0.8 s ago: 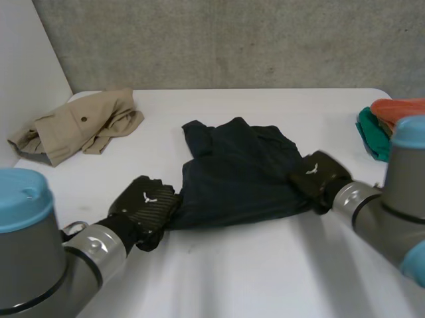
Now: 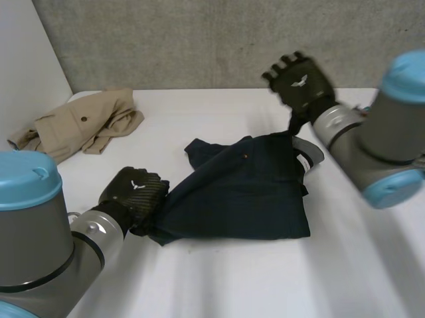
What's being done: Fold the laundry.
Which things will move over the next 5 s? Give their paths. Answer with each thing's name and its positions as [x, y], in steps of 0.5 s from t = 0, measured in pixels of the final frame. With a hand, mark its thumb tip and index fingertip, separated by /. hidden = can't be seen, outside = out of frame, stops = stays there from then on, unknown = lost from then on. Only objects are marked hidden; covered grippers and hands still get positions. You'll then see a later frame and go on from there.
dark navy shorts: [238, 189] [230, 161] [223, 129] [217, 112] [221, 176] [222, 184] [224, 185] [234, 187] [235, 161] [218, 36] [224, 139]
left robot hand: [155, 224]/[166, 191] [144, 173]/[157, 136] [135, 133]/[150, 93] outside [127, 110]/[133, 45] [148, 279]/[170, 218] [176, 274]/[188, 225] [175, 226]/[188, 197] [141, 161]/[149, 142] outside [154, 162]/[166, 134]
right robot hand: [292, 134]/[265, 75] [300, 117]/[280, 76] [307, 103]/[292, 76] outside [301, 102]/[297, 42] [327, 196]/[292, 154] [313, 204]/[297, 184] [329, 178]/[315, 162] [343, 147]/[331, 133] outside [302, 144]/[292, 123]

